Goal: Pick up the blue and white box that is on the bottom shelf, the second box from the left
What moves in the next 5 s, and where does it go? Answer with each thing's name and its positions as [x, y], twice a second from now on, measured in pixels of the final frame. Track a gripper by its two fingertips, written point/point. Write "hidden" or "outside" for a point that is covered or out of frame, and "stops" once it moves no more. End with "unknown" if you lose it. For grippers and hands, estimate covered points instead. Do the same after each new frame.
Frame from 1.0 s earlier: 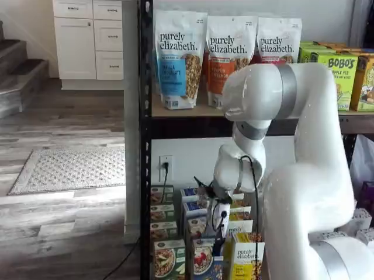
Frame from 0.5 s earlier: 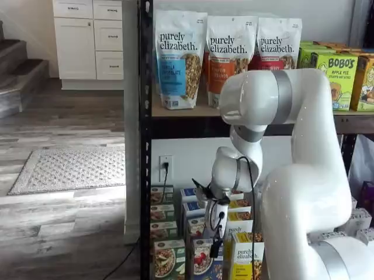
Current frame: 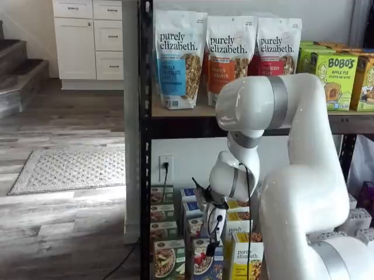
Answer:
blue and white oatmeal box: [207, 262] [207, 262] [207, 262] [207, 262] [207, 262] [208, 263] [208, 263] [209, 264] [209, 266] [211, 268] [213, 273]
robot gripper: [210, 256]/[208, 244] [209, 255]/[208, 243] [210, 256]/[208, 244] [210, 259]/[209, 247] [210, 261]/[209, 249] [210, 262]/[209, 251] [210, 262]/[209, 253] [210, 262]/[209, 255] [210, 263]/[209, 256] [212, 266]/[211, 258] [214, 271]/[213, 263]

